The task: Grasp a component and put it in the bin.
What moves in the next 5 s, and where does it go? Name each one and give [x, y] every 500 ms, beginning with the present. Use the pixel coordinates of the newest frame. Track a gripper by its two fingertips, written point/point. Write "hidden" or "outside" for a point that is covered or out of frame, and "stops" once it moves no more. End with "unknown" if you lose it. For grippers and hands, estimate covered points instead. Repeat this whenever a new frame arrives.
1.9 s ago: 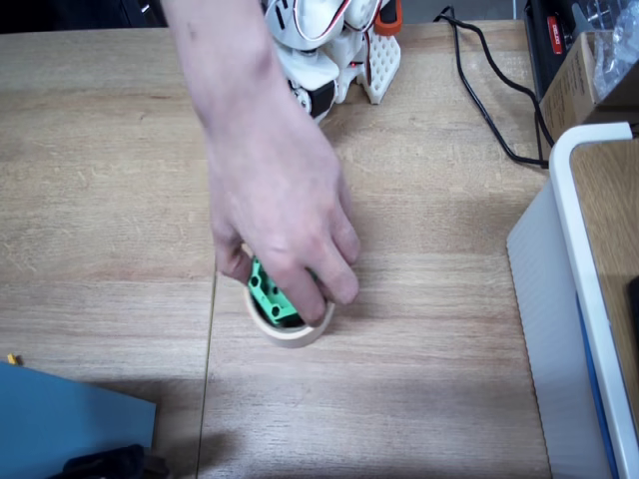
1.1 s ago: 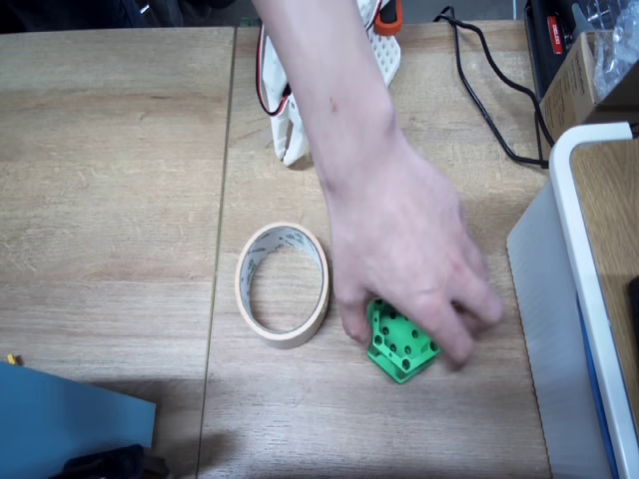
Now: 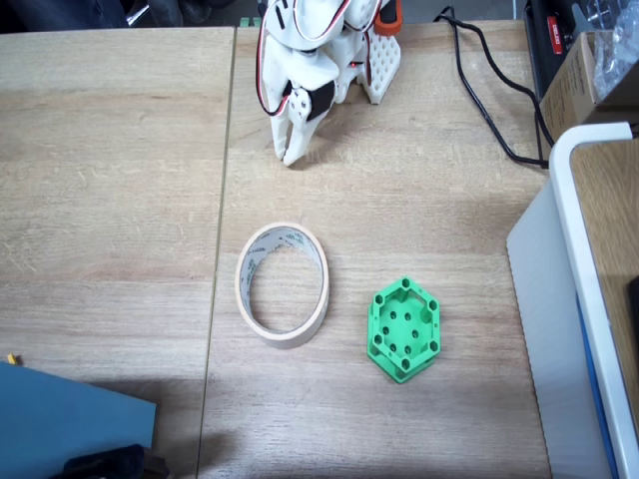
gripper: [282, 156]/[284, 157] [282, 156]/[284, 157] [282, 155]/[283, 156] [273, 155]/[274, 156] [243, 125]/[244, 126] [267, 147]/[269, 148] [293, 214]/[294, 215] [324, 246]/[332, 253] [352, 235]/[367, 246] [380, 273]/[400, 284] [378, 273]/[397, 285]

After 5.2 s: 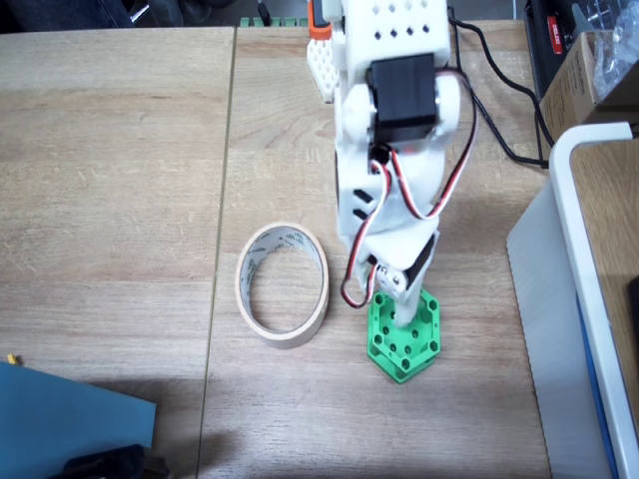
green hexagonal component: [403, 330] [403, 330] [403, 328] [398, 318] [387, 311] [376, 304] [316, 296] [300, 275] [276, 248] [268, 244] [271, 253]
gripper: [379, 273]/[399, 284] [381, 270]/[400, 281] [381, 271]/[389, 276] [383, 271]/[383, 271] [386, 274]/[387, 275] [391, 271]/[391, 271] [323, 267]/[323, 267] [313, 243]/[313, 243] [282, 232]/[283, 232] stops

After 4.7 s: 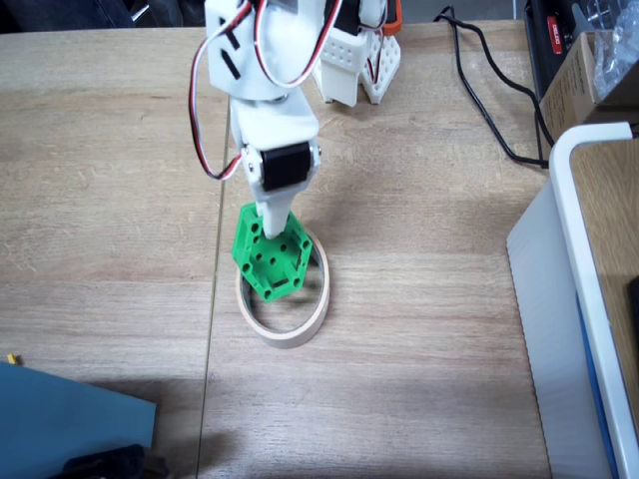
green hexagonal component: [272, 251] [271, 254] [272, 255] [277, 266] [281, 274] stops
gripper: [277, 232]/[278, 232] [281, 234]/[281, 234] [280, 234]/[280, 235] [280, 236]/[287, 247] [280, 236]/[291, 252] [272, 228]/[284, 243] [351, 235]/[371, 244] [380, 223]/[398, 225] [299, 201]/[300, 201] [227, 146]/[227, 146] [233, 144]/[233, 145]

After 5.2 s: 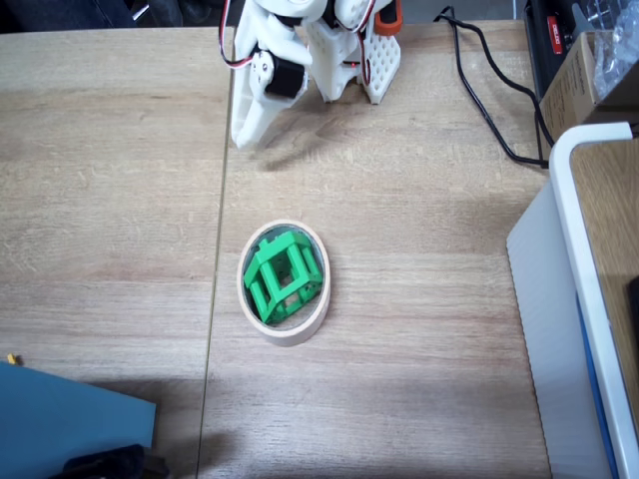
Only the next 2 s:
gripper: [232, 147]/[232, 147] [235, 149]/[235, 149] [258, 156]/[258, 156] [268, 155]/[269, 156] [277, 157]/[277, 157]

